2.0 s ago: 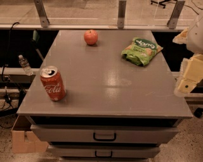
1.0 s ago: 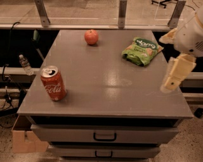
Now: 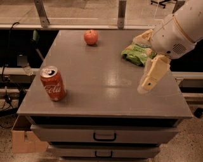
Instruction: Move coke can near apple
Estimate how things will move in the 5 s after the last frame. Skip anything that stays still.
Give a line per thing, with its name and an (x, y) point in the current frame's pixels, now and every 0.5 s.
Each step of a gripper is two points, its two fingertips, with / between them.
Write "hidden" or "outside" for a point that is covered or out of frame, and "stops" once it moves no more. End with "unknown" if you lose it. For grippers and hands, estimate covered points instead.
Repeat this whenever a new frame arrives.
red Coca-Cola can: (53, 84) (53, 84) (53, 84) (53, 84) (53, 84) (52, 84) (51, 86) (61, 67) (65, 59) (70, 55) (84, 42)
robot gripper: (141, 91)/(134, 40) (120, 105)/(109, 50) (94, 117)/(83, 60) (80, 114)/(75, 62) (67, 111)/(67, 64) (54, 105)/(59, 67) (42, 93)/(51, 72) (52, 71)/(62, 53) (56, 61)/(67, 45) (61, 57)/(72, 41) (76, 45)/(86, 29)

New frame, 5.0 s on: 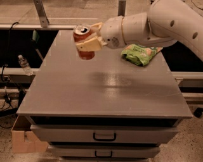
red Coca-Cola can: (84, 42) (94, 29) (101, 24) (106, 26) (108, 28) (108, 30) (106, 32) (105, 33) (106, 36) stops
robot gripper: (76, 45)/(86, 29) (86, 31)/(96, 17) (94, 25)/(103, 13) (99, 27)/(108, 16) (101, 29)/(110, 19) (101, 30)/(110, 21) (99, 32)/(108, 23) (98, 34)/(107, 24) (94, 39)/(110, 23) (95, 39)/(114, 20) (101, 39)/(123, 14)

